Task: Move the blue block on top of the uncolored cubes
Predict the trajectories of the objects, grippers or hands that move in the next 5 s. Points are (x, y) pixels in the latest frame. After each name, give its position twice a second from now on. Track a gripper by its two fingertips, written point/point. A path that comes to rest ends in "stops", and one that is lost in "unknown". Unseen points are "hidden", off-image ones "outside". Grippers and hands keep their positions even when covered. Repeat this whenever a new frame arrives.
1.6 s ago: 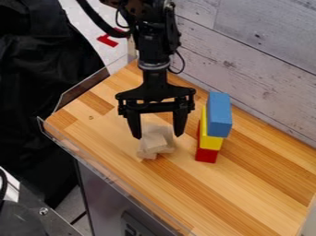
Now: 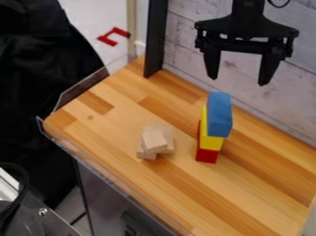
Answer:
blue rectangular block: (219, 114) (219, 114) (219, 114) (219, 114) (219, 114) (213, 113) (200, 107) (181, 109) (163, 121) (159, 124) (155, 128)
black robot gripper: (214, 79)/(262, 85) (211, 92)/(256, 99) (207, 105)/(250, 112) (205, 111)/(244, 118) (203, 114)/(239, 119) (200, 115)/(227, 118) (186, 110)/(215, 111) (167, 112)/(196, 113) (150, 125)/(177, 124) (145, 128)/(173, 127) (141, 131)/(169, 130)

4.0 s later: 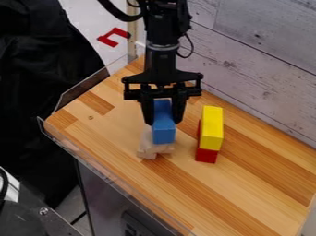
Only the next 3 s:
blue rectangular block: (163, 121) (159, 124) (155, 128) (153, 129) stops
black robot gripper: (150, 125)/(177, 124) (145, 128)/(173, 127) (141, 131)/(169, 130) (137, 132)/(170, 131) (133, 131)/(175, 129) (154, 120)/(196, 123) (174, 110)/(218, 118)

